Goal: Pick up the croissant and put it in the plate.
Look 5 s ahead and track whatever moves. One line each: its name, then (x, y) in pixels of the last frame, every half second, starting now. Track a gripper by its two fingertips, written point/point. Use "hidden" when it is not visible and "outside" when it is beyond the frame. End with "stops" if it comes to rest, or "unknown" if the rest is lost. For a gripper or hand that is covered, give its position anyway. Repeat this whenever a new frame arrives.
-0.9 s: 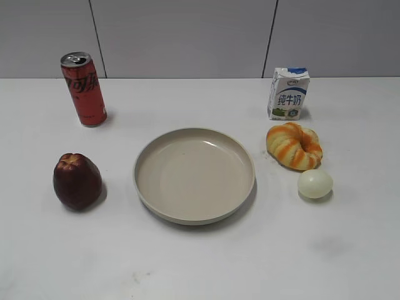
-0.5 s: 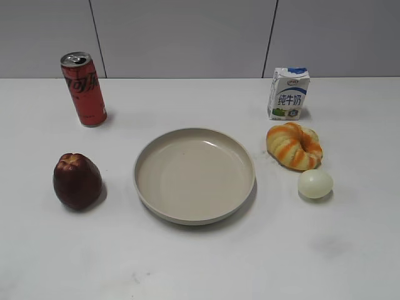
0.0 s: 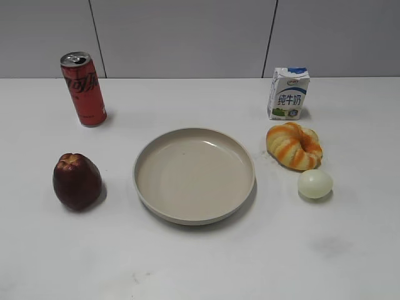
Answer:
orange-striped croissant: (294, 146) (294, 146) (294, 146) (294, 145) (295, 143) (296, 140) (263, 118) (204, 154) (182, 175) stops
robot's right gripper: outside outside (362, 98)/(394, 85) (294, 115)/(312, 96) (283, 142)/(299, 125) (289, 140)/(292, 136) (268, 103)/(272, 99) (181, 147)/(184, 141) (182, 163)/(197, 137) (265, 84)/(293, 72) (397, 68)/outside

